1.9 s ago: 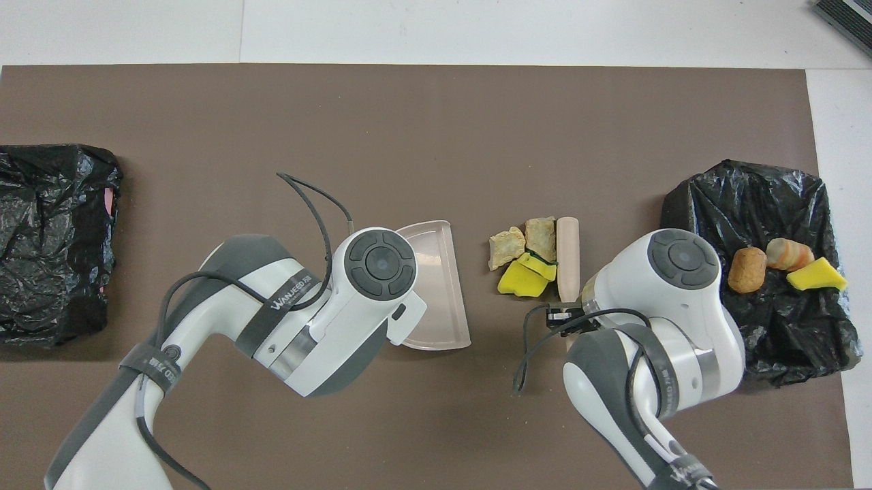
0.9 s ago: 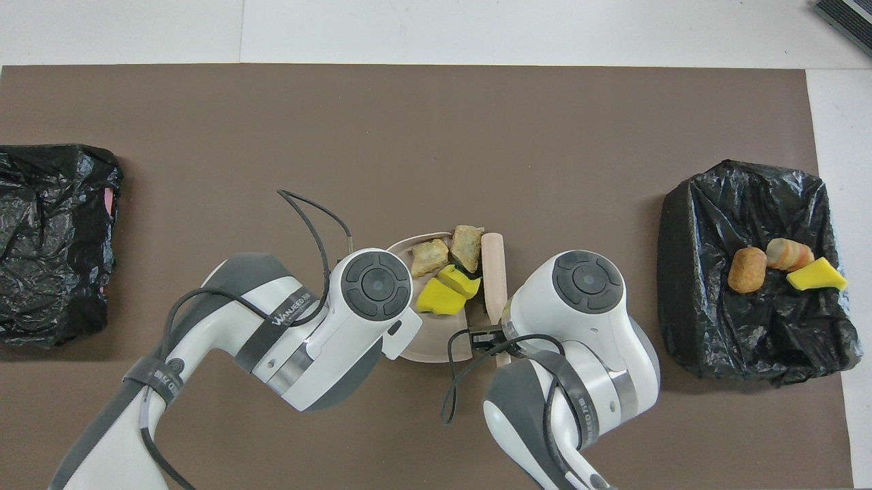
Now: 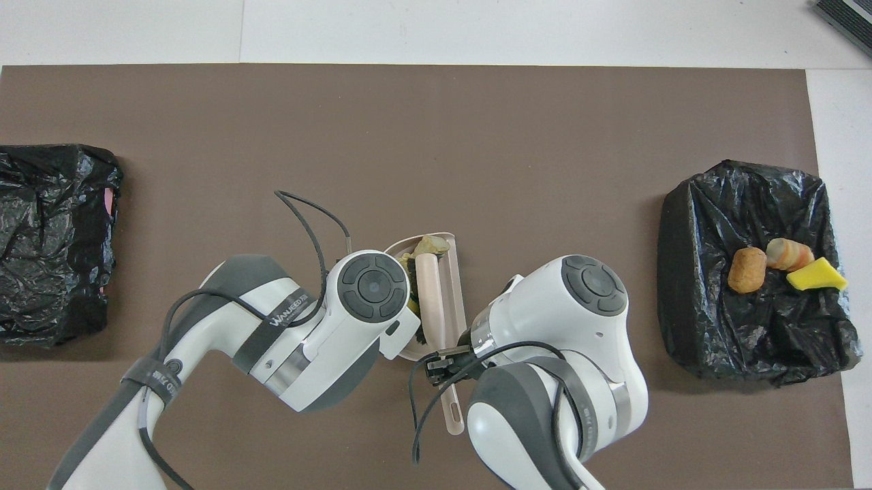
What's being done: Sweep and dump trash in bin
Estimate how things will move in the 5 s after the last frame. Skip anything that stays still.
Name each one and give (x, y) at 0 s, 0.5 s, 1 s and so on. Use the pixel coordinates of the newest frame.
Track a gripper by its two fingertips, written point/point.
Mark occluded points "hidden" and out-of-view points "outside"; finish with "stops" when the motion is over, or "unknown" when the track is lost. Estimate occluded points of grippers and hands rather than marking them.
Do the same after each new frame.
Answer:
beige dustpan: (392, 298) (396, 295) (392, 295) (356, 271) (277, 252) (162, 238) (70, 240) (5, 252) (1, 254) (1, 218) hidden
beige hand brush: (439, 342) (480, 344) (514, 351) (504, 360) (472, 377) (421, 399) (401, 409) stops
bread piece: (403, 261) (407, 267) (403, 267) (364, 245) (280, 228) (157, 215) hidden hidden hidden hidden hidden
bread piece: (431, 250) (445, 256) (438, 257) (403, 233) (323, 213) (202, 196) (94, 199) (10, 209) hidden hidden (9, 229)
yellow sponge piece: hidden (414, 314) (406, 314) (366, 292) (285, 276) (168, 265) (71, 272) (1, 284) hidden hidden (7, 280)
yellow-green sponge piece: (417, 287) (438, 299) (436, 295) (398, 273) (317, 255) (199, 241) (97, 243) (15, 260) hidden hidden hidden
robot's left gripper: (344, 315)/(343, 296) (349, 310)/(348, 292) (345, 303)/(344, 285) (314, 282)/(315, 264) (209, 253)/(209, 232) (70, 250)/(68, 228) outside outside outside outside outside
robot's right gripper: (451, 377)/(437, 379) (499, 382)/(484, 386) (535, 390)/(520, 394) (532, 397)/(515, 399) (479, 425)/(463, 425) (420, 451)/(405, 451) (408, 455)/(393, 456) (416, 455)/(377, 457) (441, 438)/(381, 440) (507, 391)/(440, 399) (612, 323)/(546, 345)

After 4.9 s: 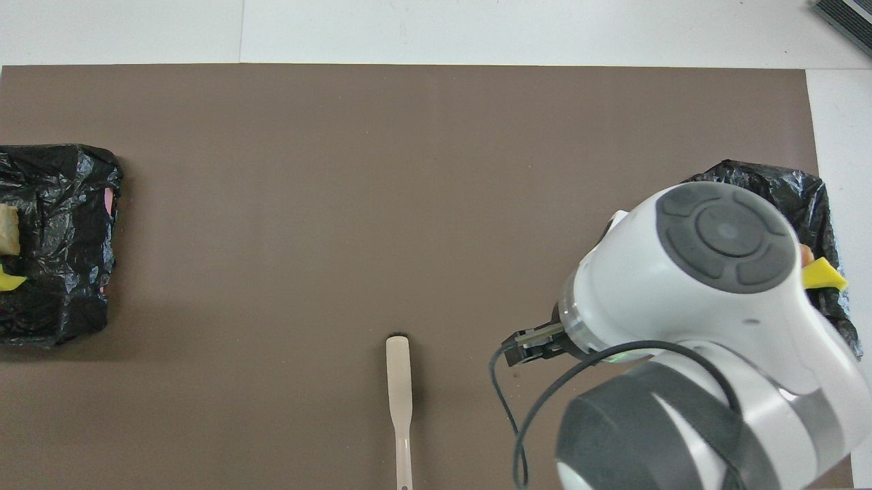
beige dustpan: hidden hidden hidden hidden hidden hidden (26, 204) (125, 197) (254, 189) (339, 190) (366, 201)
bread piece: (5, 230) (27, 223) (27, 223) (27, 223) (27, 223) (27, 223) hidden hidden hidden (27, 223) (27, 223)
robot's left gripper: outside outside outside outside outside outside outside (44, 207)/(42, 185) (218, 227)/(209, 210) (304, 244)/(287, 234) (354, 260)/(334, 256)
robot's right gripper: (593, 333)/(526, 352) (698, 282)/(636, 313) (781, 260)/(718, 290) (845, 255)/(777, 277) outside/(825, 266) outside/(812, 260) outside/(799, 265) outside/(805, 265) stops

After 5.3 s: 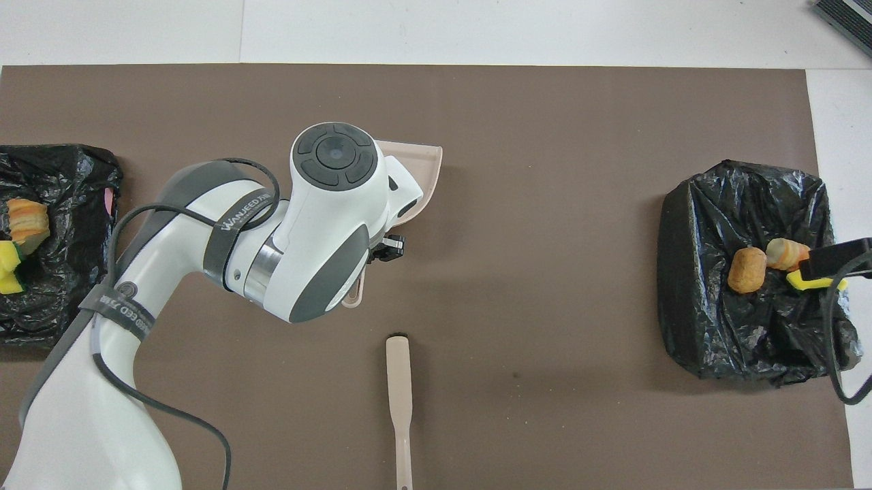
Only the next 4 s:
beige dustpan: (376, 208) (390, 214) (399, 215) stops
robot's left gripper: (368, 255)/(349, 253) (387, 257)/(368, 255) (401, 257)/(382, 256) (412, 252)/(380, 249) (413, 236)/(361, 233) (318, 203)/(258, 197) (171, 238)/(97, 225) (98, 235)/(10, 220) (75, 225)/outside

